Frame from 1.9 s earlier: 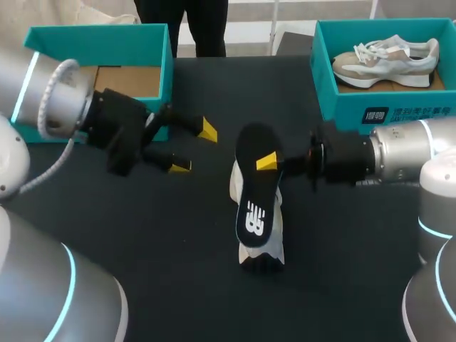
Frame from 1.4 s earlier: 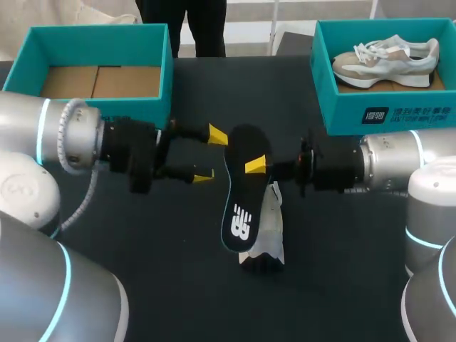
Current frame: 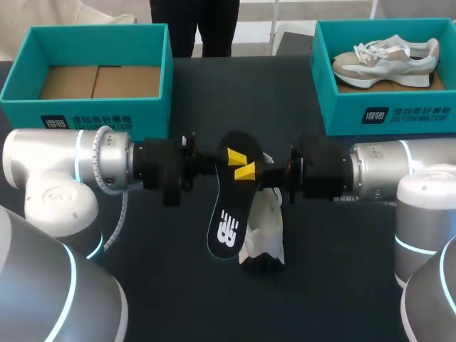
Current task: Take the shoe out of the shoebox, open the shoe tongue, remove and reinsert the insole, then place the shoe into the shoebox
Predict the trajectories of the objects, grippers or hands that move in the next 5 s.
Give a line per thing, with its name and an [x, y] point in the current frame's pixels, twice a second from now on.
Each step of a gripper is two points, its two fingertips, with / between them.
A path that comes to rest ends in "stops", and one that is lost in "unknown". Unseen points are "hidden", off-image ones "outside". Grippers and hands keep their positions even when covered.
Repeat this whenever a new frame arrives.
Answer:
black insole: [235, 194] [228, 190] [221, 187] [214, 184] [214, 184] [214, 184] [214, 184] [214, 185] [222, 204] [232, 247] [240, 246]
robot's left gripper: [246, 165]/[246, 167] [248, 167]/[247, 171] [244, 168]/[244, 170] [233, 162]/[233, 165] [233, 162]/[233, 165] [233, 162]/[233, 165] [233, 162]/[233, 165] [233, 162]/[233, 165] [243, 184]/[243, 187] [253, 222]/[253, 225] [268, 230]/[268, 233]
robot's right gripper: [234, 180]/[234, 181] [232, 179]/[232, 180] [236, 175]/[239, 186] [250, 175]/[262, 184] [267, 173]/[280, 166] [282, 185]/[287, 158] [287, 189]/[287, 154] [294, 189]/[291, 150] [298, 197]/[295, 157] [298, 213]/[293, 174] [299, 217]/[294, 178]

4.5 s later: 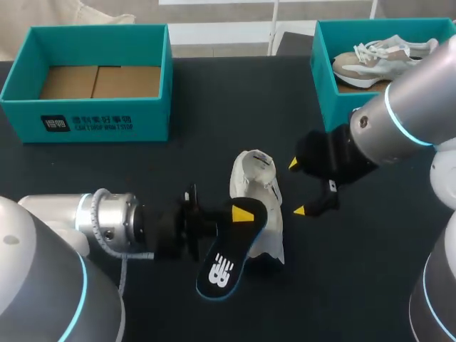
black insole: [232, 247] [240, 246] [248, 246] [255, 245] [256, 238] [257, 232] [258, 228] [259, 226] [260, 224] [259, 216] [260, 209]
robot's left gripper: [253, 222]/[253, 225] [268, 230]/[268, 233] [273, 227]/[273, 230] [276, 227]/[276, 230] [277, 229]/[277, 232] [272, 222]/[272, 225] [270, 216]/[270, 219] [272, 207]/[272, 218] [268, 215]/[268, 223] [265, 223]/[265, 226] [263, 213]/[263, 216]
robot's right gripper: [298, 213]/[293, 174] [299, 217]/[294, 178] [296, 225]/[291, 187] [292, 225]/[286, 188] stops

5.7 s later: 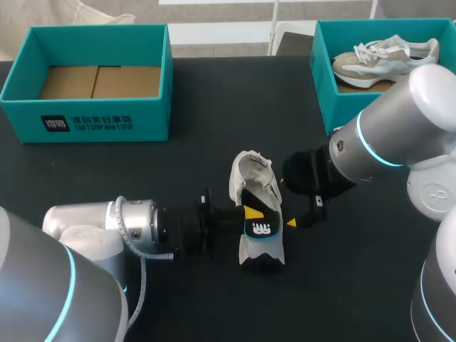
black insole: [261, 212] [261, 208] [261, 203] [261, 202] [261, 200] [260, 199] [261, 201] [261, 198] [261, 196] [261, 199] [261, 200]
robot's left gripper: [263, 219]/[263, 222] [261, 214]/[261, 217] [263, 210]/[263, 213] [261, 204]/[262, 218] [261, 216]/[261, 218] [262, 211]/[262, 213] [259, 212]/[259, 219] [258, 217]/[258, 219] [263, 207]/[262, 217] [264, 213]/[263, 223] [261, 224]/[261, 225]

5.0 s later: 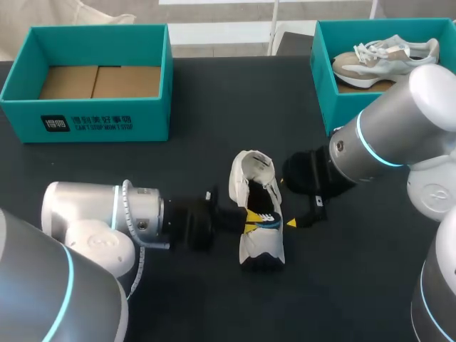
robot's left gripper: [261, 224]/[261, 225] [261, 219]/[261, 223] [259, 206]/[255, 226] [254, 192]/[245, 215] [260, 172]/[233, 203] [264, 172]/[229, 197] [261, 169]/[226, 184] [251, 179]/[244, 180] [255, 200]/[254, 200] [262, 220]/[261, 220] [264, 229]/[264, 229]
robot's right gripper: [291, 225]/[285, 188] [291, 225]/[285, 188] [291, 225]/[285, 188] [291, 225]/[285, 188] [311, 215]/[304, 179] [343, 191]/[335, 154] [356, 183]/[347, 145] stops

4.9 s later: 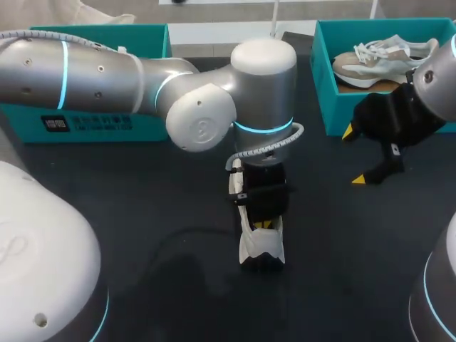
robot's left gripper: [261, 230]/[260, 230] [263, 234]/[263, 234] [268, 242]/[267, 243] [260, 229]/[259, 229] [262, 205]/[261, 205] [264, 204]/[245, 206] [274, 202]/[235, 205] [272, 195]/[233, 195] [268, 164]/[227, 164] [265, 160]/[229, 160] [266, 177]/[241, 176]

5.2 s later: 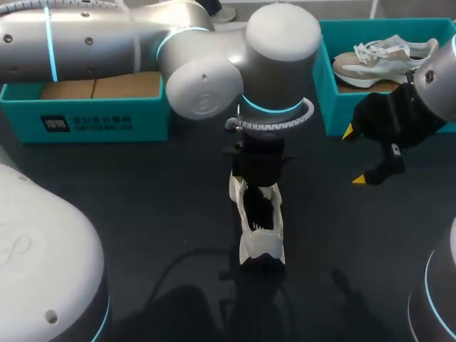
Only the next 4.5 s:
robot's left gripper: [265, 182]/[241, 181] [264, 164]/[245, 164] [263, 175]/[249, 175] [265, 195]/[251, 194] [261, 199]/[248, 199] [264, 191]/[238, 204] [270, 199]/[236, 225] [259, 204]/[242, 244] [241, 223]/[237, 266] [246, 222]/[248, 264]

